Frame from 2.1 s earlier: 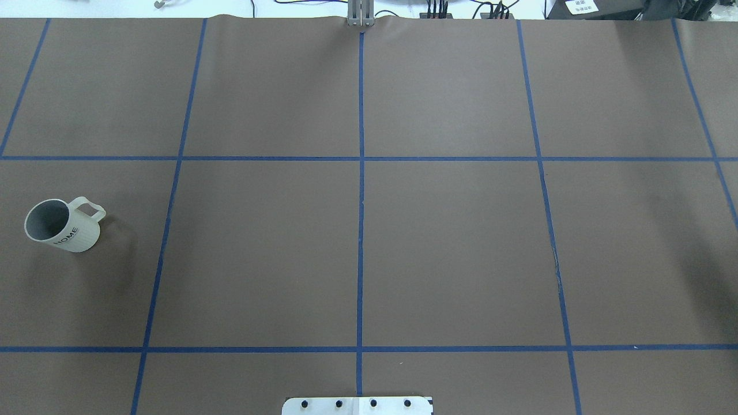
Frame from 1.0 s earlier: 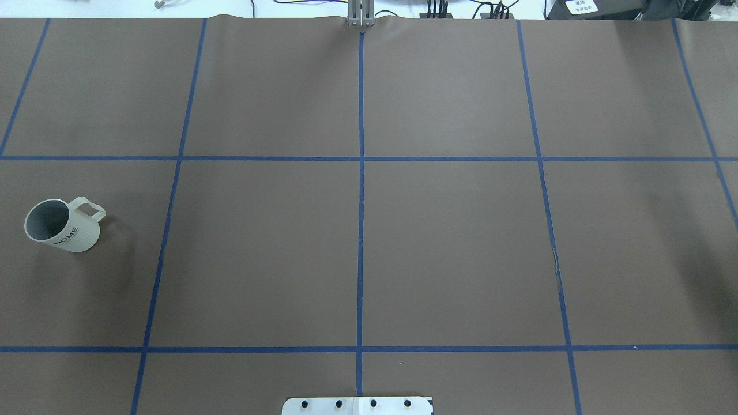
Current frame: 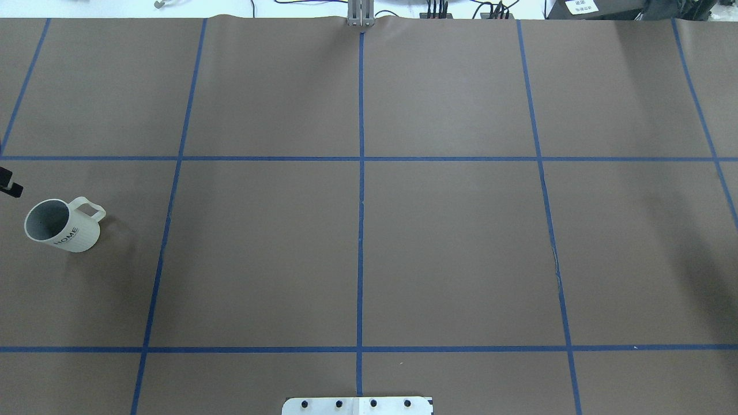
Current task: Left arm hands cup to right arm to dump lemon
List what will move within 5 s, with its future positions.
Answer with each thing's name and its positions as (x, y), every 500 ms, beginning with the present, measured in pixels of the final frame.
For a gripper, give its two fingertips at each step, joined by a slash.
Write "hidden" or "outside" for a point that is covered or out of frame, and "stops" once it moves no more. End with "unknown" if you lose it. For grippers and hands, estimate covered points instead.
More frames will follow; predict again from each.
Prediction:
white mug: (63, 225) (63, 225) (63, 225) (63, 225) (94, 207) (145, 176) (197, 145) (254, 127) (316, 123) (346, 117) (351, 115)
yellow-green lemon: hidden hidden hidden hidden hidden hidden hidden hidden (315, 128) (345, 121) (350, 119)
robot's left gripper: outside/(18, 191) outside/(37, 208) (9, 210)/(48, 213) (17, 213)/(49, 216) (34, 216)/(41, 216) (68, 197)/(69, 197) (144, 145)/(145, 145) (229, 132)/(230, 131) (297, 125)/(299, 125) (326, 117)/(328, 117) (331, 114)/(333, 113)
robot's right gripper: outside outside outside (737, 167)/outside (733, 168)/outside (728, 164)/outside (697, 159)/(733, 148) (636, 137)/(668, 120) (550, 126)/(585, 110) (473, 146)/(511, 129) (415, 174)/(457, 157)

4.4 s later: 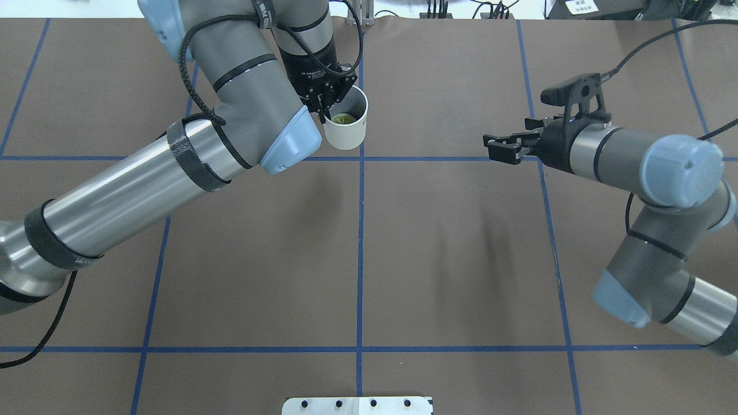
white mug: (345, 118) (350, 115) (355, 112) (362, 115) (367, 118) (377, 129) (383, 138) (385, 142) (386, 146) (387, 149) (389, 151)
yellow-green lemon: (344, 121) (349, 119) (354, 117) (360, 119) (366, 123) (375, 134) (380, 143) (383, 148) (384, 151) (386, 155) (388, 158)
robot's left gripper: (322, 119)/(324, 118) (331, 114)/(333, 114) (333, 114)/(335, 113) (341, 117)/(343, 116) (349, 123)/(350, 122) (356, 132)/(357, 131) (362, 143)/(364, 142) (362, 148)/(364, 147) (363, 150)/(365, 150) (366, 154)/(367, 153) (368, 157)/(370, 156)
robot's right gripper: (487, 140)/(525, 123) (427, 170)/(468, 152) (381, 182)/(425, 165) (367, 176)/(412, 161) (363, 172)/(408, 158) stops

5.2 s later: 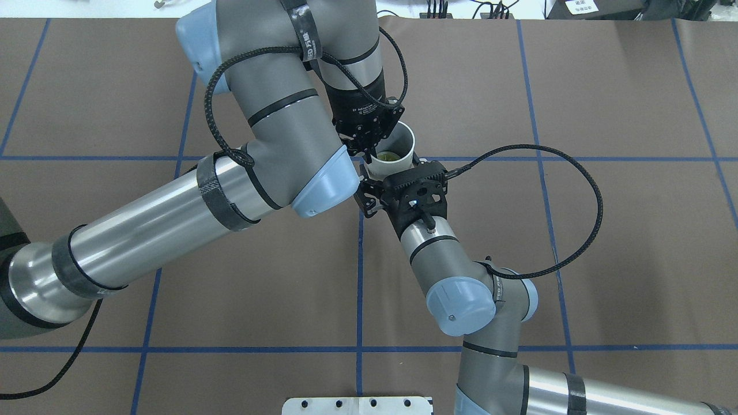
white mug: (390, 152) (390, 152) (389, 153) (388, 154) (412, 150) (490, 134) (561, 130) (682, 151) hidden hidden hidden
robot's left gripper: (368, 158)/(370, 157) (369, 159)/(371, 158) (369, 160)/(370, 159) (367, 161)/(375, 157) (345, 137)/(393, 110) (323, 120)/(373, 90) (312, 121)/(360, 92) stops
robot's right gripper: (363, 168)/(408, 155) (363, 168)/(408, 155) (364, 168)/(409, 155) (365, 166)/(405, 154) (372, 164)/(412, 152) (445, 144)/(485, 135) (581, 146)/(620, 139) (703, 148)/outside outside outside outside

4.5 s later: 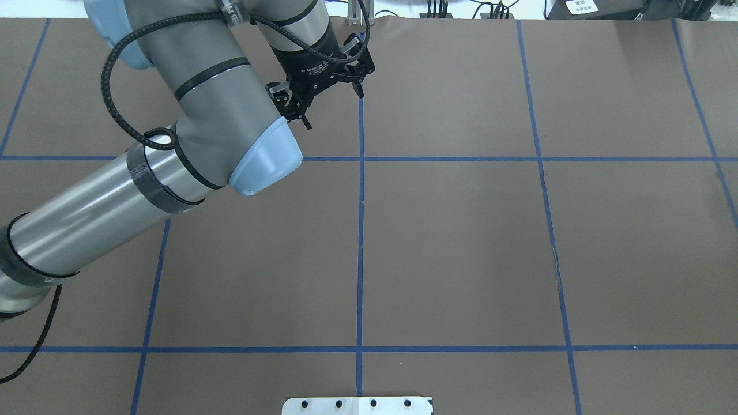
robot's left gripper: (310, 123)/(357, 95) (311, 122)/(358, 94) (312, 120)/(359, 91) (310, 113)/(358, 85) (312, 105)/(361, 76) (310, 94)/(359, 63) (314, 88)/(364, 57) (314, 84)/(365, 53) (313, 80)/(364, 49) (314, 79)/(366, 49) (317, 84)/(368, 54)

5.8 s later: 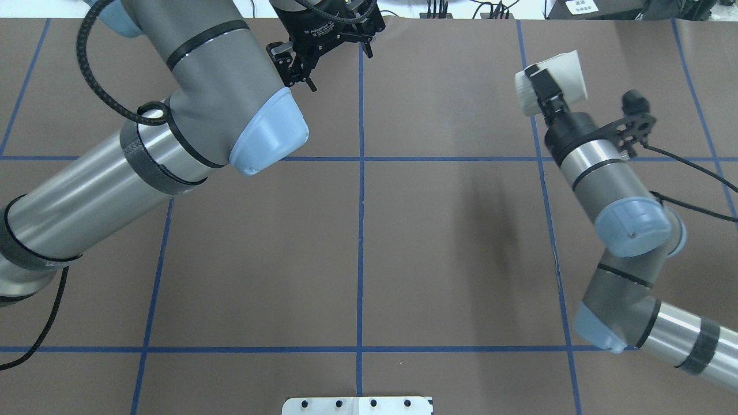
white mug: (551, 83) (481, 105) (434, 112) (401, 123) (401, 123) (401, 124) (400, 127) stops
robot's left gripper: (315, 83)/(365, 53) (329, 75)/(378, 48) (344, 72)/(392, 49) (351, 95)/(399, 74) (357, 117)/(400, 101) (362, 135)/(404, 121) (362, 136)/(394, 125) (364, 134)/(390, 125) (369, 134)/(387, 129) (372, 134)/(384, 130) (377, 132)/(379, 131)
robot's right gripper: (501, 85)/(520, 108) (427, 118)/(466, 123) (392, 134)/(433, 133) (377, 136)/(418, 134) stops

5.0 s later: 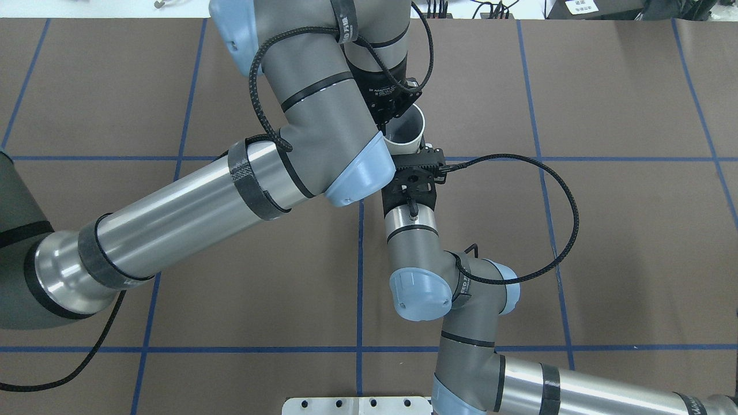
white mug: (400, 131) (403, 120) (406, 108) (375, 101) (303, 101) (228, 120) (152, 146) (76, 172) (54, 192) (53, 201) (59, 207)
robot's left gripper: (377, 132)/(379, 131) (380, 129)/(381, 129) (384, 111)/(385, 110) (365, 82)/(366, 81) (270, 94)/(272, 94) (184, 106)/(186, 106) (105, 127)/(106, 127) (42, 158)/(43, 158) (17, 187)/(18, 187) (22, 193)/(23, 194) (27, 199)/(28, 200)
robot's right gripper: (375, 140)/(417, 137) (379, 144)/(425, 141) (388, 152)/(433, 149) (388, 151)/(433, 146) (416, 131)/(459, 123) (489, 104)/(530, 99) (582, 99)/(622, 96) (661, 113)/(701, 107) (679, 116)/(720, 107) stops

